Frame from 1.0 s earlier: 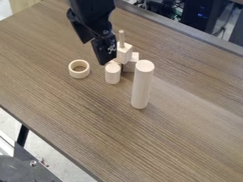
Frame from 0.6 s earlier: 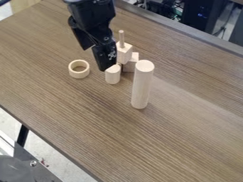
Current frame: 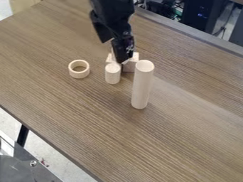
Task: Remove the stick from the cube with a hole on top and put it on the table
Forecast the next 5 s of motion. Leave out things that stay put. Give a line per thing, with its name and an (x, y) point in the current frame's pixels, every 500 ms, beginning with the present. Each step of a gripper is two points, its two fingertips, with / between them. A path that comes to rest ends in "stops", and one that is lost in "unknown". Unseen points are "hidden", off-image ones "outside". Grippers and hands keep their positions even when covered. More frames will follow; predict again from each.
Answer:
thin wooden stick: hidden hidden hidden hidden hidden hidden (121, 40) (122, 35) (120, 21) (100, 17) (86, 21)
black robot gripper: (121, 62)/(104, 42) (125, 61)/(109, 41) (126, 59)/(111, 40) (125, 56)/(109, 37) (124, 53)/(107, 35) (123, 47)/(111, 35) (123, 40)/(118, 36) (122, 34)/(119, 30) (121, 17)/(117, 14) (100, 12)/(96, 8) (86, 17)/(82, 14)

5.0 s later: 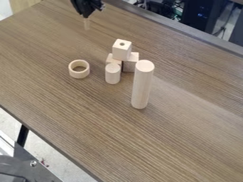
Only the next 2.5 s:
thin wooden stick: (86, 21) (80, 28) (78, 36) (77, 41) (77, 43) (77, 44)
black robot gripper: (86, 17)/(82, 14) (79, 24)/(76, 21) (78, 33)/(74, 30) (77, 38)/(73, 34) (77, 40)/(73, 37) (77, 42)/(74, 39)

